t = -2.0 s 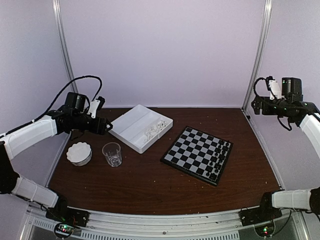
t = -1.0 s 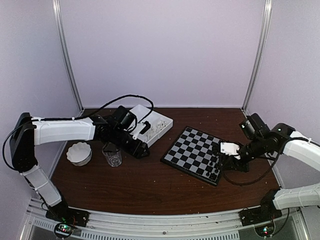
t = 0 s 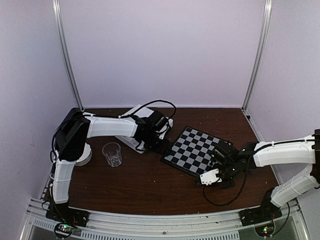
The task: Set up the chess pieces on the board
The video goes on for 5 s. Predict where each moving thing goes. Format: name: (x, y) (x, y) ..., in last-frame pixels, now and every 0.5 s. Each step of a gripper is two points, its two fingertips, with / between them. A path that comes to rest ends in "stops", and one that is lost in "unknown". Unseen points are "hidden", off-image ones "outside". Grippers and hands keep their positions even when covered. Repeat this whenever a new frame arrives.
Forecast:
black and grey chessboard: (197, 155) (197, 155) (203, 155) (209, 157) (215, 159) (215, 159) (217, 162) stops
robot's left gripper: (158, 149)/(171, 154) (164, 154)/(176, 158) (171, 162)/(183, 167) (187, 174)/(197, 181) (187, 131)/(198, 136) (186, 136)/(198, 138) (189, 141)/(197, 144) (180, 156)/(188, 160) (185, 169)/(192, 175) (170, 159)/(178, 166) (147, 146)/(155, 151)
robot's right gripper: (214, 183)/(214, 183) (214, 183)/(214, 183) (227, 186)/(227, 186) (244, 186)/(244, 186) (253, 177)/(253, 177) (251, 180)/(253, 169) (248, 182)/(251, 171) (247, 169)/(251, 159) (244, 152)/(249, 145) (251, 154)/(256, 142) (233, 190)/(229, 174)

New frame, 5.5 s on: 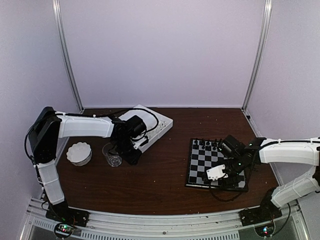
white plastic tray: (141, 128) (141, 128) (141, 128) (141, 129) (141, 130) (144, 136) (150, 149) (149, 165) (148, 173) (146, 175) (146, 175)
clear drinking glass: (113, 155) (108, 152) (106, 151) (106, 151) (106, 151) (106, 151) (106, 151) hidden (106, 151) stops
white chess piece: (156, 130) (156, 130) (156, 130) hidden hidden hidden (162, 157) (163, 178) (161, 188) (159, 190) (159, 190)
white chess piece: (159, 127) (159, 127) (159, 127) hidden hidden hidden (166, 155) (166, 177) (165, 188) stops
robot's left gripper: (131, 160)/(136, 164) (122, 156)/(127, 160) (136, 146)/(144, 151) (150, 138)/(159, 143) (151, 142)/(155, 144) (149, 149)/(149, 149) (144, 168)/(145, 168) (138, 189)/(138, 190) (132, 197)/(132, 198) (128, 194)/(128, 201) (116, 142)/(124, 149)
robot's right gripper: (221, 188)/(218, 172) (215, 173)/(215, 158) (220, 177)/(219, 161) (219, 189)/(216, 171) (218, 189)/(216, 172) (220, 190)/(217, 172) (225, 188)/(223, 170) (225, 189)/(223, 171) (212, 178)/(209, 160) (198, 179)/(194, 162) (173, 177)/(171, 170)

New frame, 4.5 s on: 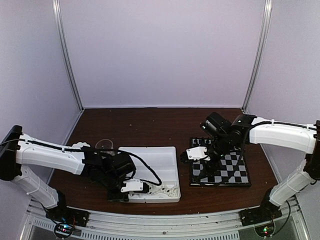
robot's left gripper: (128, 194)/(128, 201) (116, 142)/(124, 149) (113, 131)/(122, 134) (114, 127)/(122, 130) (116, 128)/(123, 131) (115, 127)/(123, 130) stops
robot's right gripper: (198, 179)/(194, 162) (173, 177)/(171, 170) (159, 187)/(157, 182) (158, 188)/(156, 184) (154, 189)/(152, 184) (158, 190)/(154, 185) (151, 191)/(146, 186) (153, 192)/(147, 187) (154, 190)/(149, 186) (157, 190)/(153, 187) (159, 188)/(155, 184)

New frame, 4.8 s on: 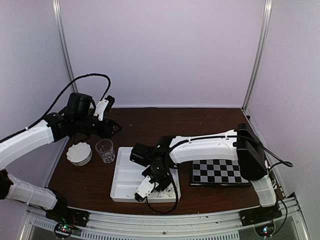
robot's right gripper: (158, 189)/(153, 185) (159, 187)/(156, 185) (161, 176)/(160, 174) (195, 177)/(194, 176) (197, 177)/(196, 175) (197, 179)/(195, 175) (189, 165)/(186, 158) (169, 181)/(166, 177) (166, 189)/(162, 184) (167, 191)/(164, 187) (166, 181)/(164, 178)

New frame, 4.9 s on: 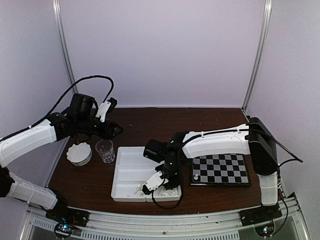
white chess piece: (163, 190) (165, 172) (166, 160) hidden hidden hidden hidden hidden hidden hidden hidden
robot's left gripper: (116, 127)/(123, 131) (129, 151)/(136, 157) (155, 157)/(161, 163) (164, 155)/(167, 158) (163, 154)/(166, 157) (161, 156)/(166, 160) (147, 176)/(154, 179) (135, 173)/(142, 176) (128, 167)/(135, 169) (133, 164)/(140, 168) (133, 164)/(141, 168)
robot's right gripper: (167, 188)/(165, 185) (169, 162)/(168, 158) (171, 162)/(171, 159) (171, 160)/(171, 158) (175, 161)/(175, 158) (175, 155)/(175, 154) (178, 166)/(178, 164) (169, 185)/(168, 183) (183, 183)/(182, 180) (221, 184)/(220, 181) (228, 178)/(225, 174)

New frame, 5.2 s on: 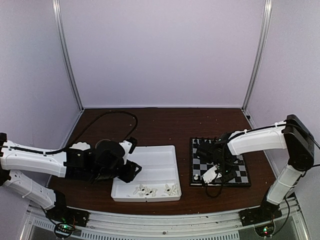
white chess piece: hidden (232, 173) (235, 174) (238, 176) (238, 178) (238, 177) (236, 169) (225, 153) hidden hidden (220, 151)
robot's left gripper: (133, 164)/(141, 168) (138, 164)/(146, 168) (145, 162)/(152, 166) (145, 162)/(152, 166) (145, 163)/(152, 167) (145, 163)/(153, 167) (158, 159)/(167, 164) (204, 143)/(211, 144) (217, 146)/(221, 146) (218, 147)/(220, 146) (215, 146)/(216, 147)
robot's right gripper: (229, 178)/(226, 173) (233, 167)/(233, 158) (233, 174)/(235, 169) (239, 173)/(238, 164) (239, 181)/(238, 174) (240, 181)/(239, 175) (235, 169)/(235, 167) (222, 150)/(222, 147) (221, 151)/(221, 148) (220, 151)/(220, 149) (224, 154)/(223, 147)

